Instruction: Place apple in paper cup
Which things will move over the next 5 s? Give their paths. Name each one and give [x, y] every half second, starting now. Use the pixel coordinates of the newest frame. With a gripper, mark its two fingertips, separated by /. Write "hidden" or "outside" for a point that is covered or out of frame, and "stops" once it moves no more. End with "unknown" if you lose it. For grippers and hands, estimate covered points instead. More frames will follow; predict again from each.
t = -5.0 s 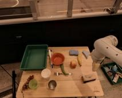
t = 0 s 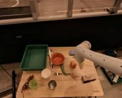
robot's right gripper: [81, 69]/[73, 59] [80, 68]/[72, 59] [79, 68]/[71, 59] [79, 68]/[70, 59] [78, 68]/[70, 59] [78, 68]/[69, 59] [77, 68]/[69, 60] [76, 68]/[69, 60] [76, 68]/[69, 60] [75, 68]/[70, 61] [73, 67]/[70, 63]

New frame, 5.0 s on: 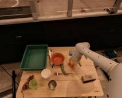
red-yellow apple: [72, 63] [70, 64] [67, 64] [65, 64] [62, 64] [60, 64] [57, 65] [55, 65] [52, 65] [50, 65] [47, 65]
robot's right gripper: [73, 67]/[70, 63] [72, 63]/[70, 62] [67, 62]/[66, 61] [64, 62]/[63, 62] [58, 63]/[57, 63] [56, 65]/[54, 64] [53, 65]/[50, 65] [51, 66]/[47, 65] [49, 67]/[46, 66] [48, 67]/[45, 67] [48, 67]/[43, 67]

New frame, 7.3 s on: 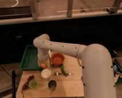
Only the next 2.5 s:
red-yellow apple: [44, 66] [43, 66] [44, 67] [45, 69] [46, 71] [46, 74]
robot's right gripper: [45, 68]/[42, 67] [43, 68]/[42, 67] [45, 70]/[42, 70] [50, 71]/[38, 70] [52, 71]/[37, 70] [52, 71]/[37, 70]

